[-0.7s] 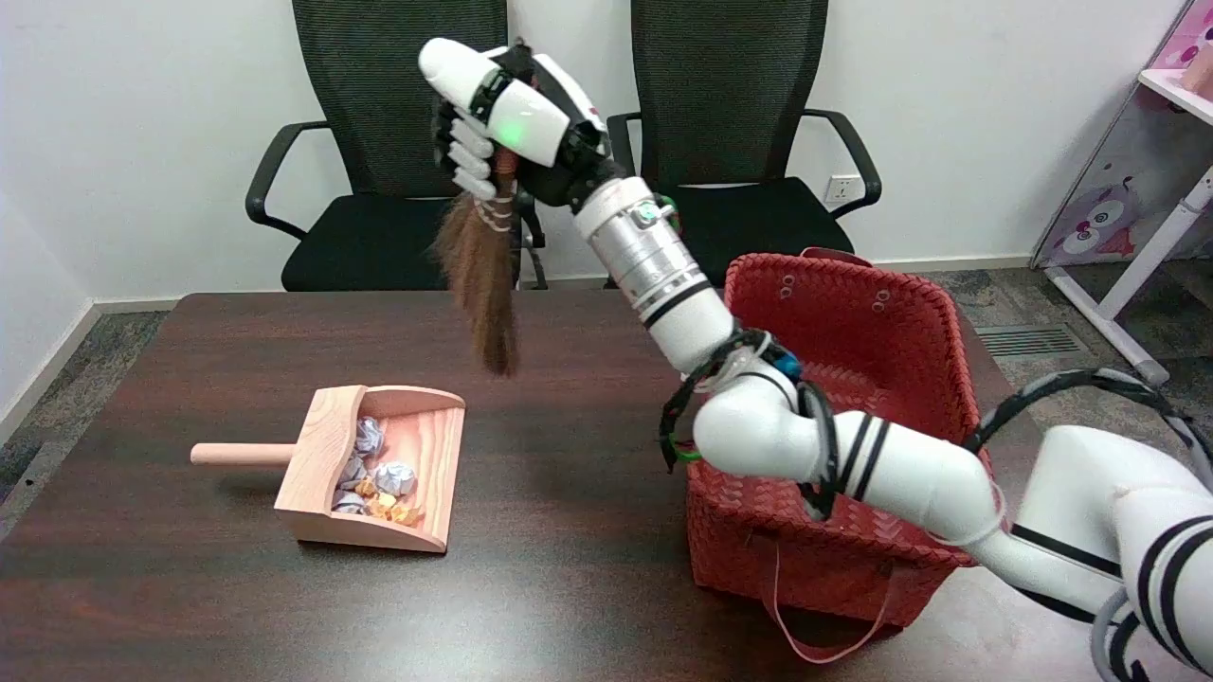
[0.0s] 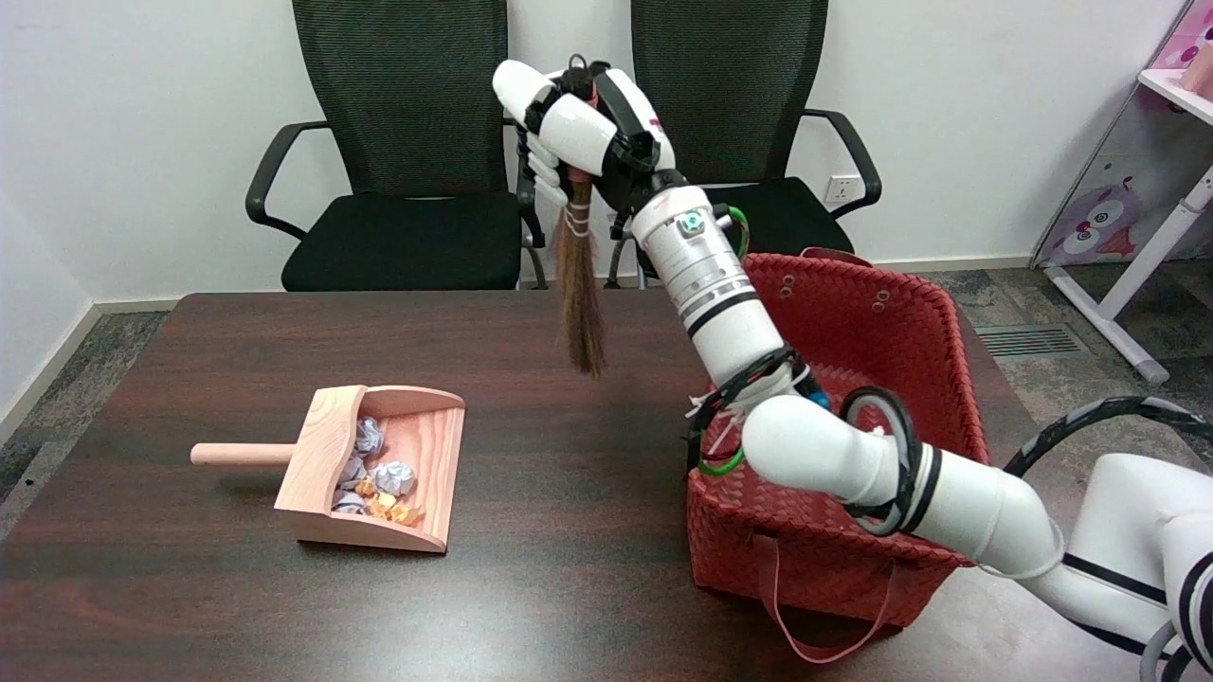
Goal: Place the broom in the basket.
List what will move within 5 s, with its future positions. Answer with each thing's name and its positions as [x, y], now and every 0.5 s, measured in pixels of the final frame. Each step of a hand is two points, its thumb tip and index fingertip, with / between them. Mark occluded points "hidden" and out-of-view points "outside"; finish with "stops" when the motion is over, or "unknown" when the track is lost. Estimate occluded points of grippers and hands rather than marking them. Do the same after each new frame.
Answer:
brown straw hand broom: [578, 239] [598, 260] [618, 282] [625, 288] [625, 288] [662, 259] [727, 211] [779, 208] [798, 272] [798, 336] [780, 366]
white five-fingered robot hand: [519, 125]/[550, 157] [544, 146]/[570, 175] [569, 167]/[589, 193] [575, 172]/[599, 200] [573, 172]/[599, 202] [620, 133]/[647, 166] [703, 66]/[729, 105] [770, 58]/[794, 99] [790, 136]/[810, 173] [774, 217]/[794, 245] [751, 255]/[767, 278]

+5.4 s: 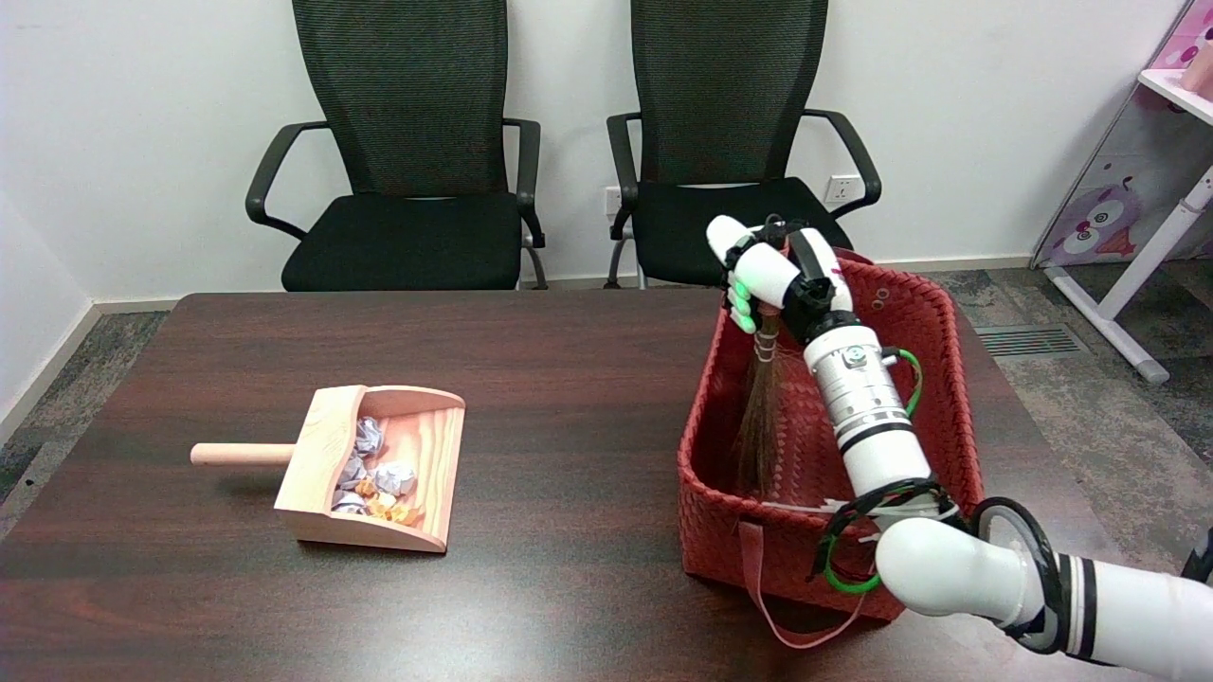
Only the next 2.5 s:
brown straw hand broom: [762, 383] [749, 383] [738, 380] [728, 375] stops
white five-fingered robot hand: [730, 277]/[743, 296] [710, 282]/[726, 300] [703, 294]/[703, 286] [699, 314]/[675, 261] [696, 267]/[684, 220] [724, 254]/[707, 148]

